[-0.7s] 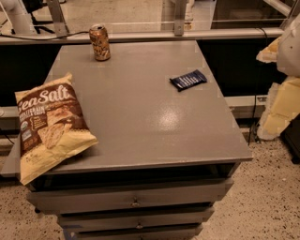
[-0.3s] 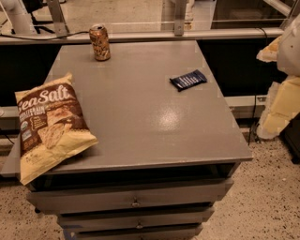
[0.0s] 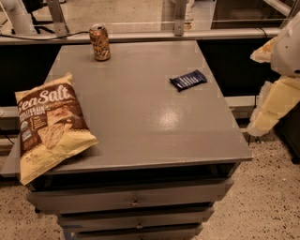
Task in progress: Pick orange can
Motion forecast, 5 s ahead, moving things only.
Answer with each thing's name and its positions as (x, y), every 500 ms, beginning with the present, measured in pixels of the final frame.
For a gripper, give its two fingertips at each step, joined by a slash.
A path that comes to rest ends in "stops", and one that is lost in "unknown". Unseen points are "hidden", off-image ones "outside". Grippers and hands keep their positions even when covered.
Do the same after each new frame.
robot gripper: (252, 132)/(251, 57) (203, 115)/(215, 53) (161, 94)/(184, 42) (135, 79)/(165, 32) (130, 79)/(161, 37) (114, 76)/(147, 41) (101, 69)/(134, 40) (93, 62)/(125, 35) (90, 58)/(120, 31) (91, 57)/(119, 29) (96, 51)/(116, 31)

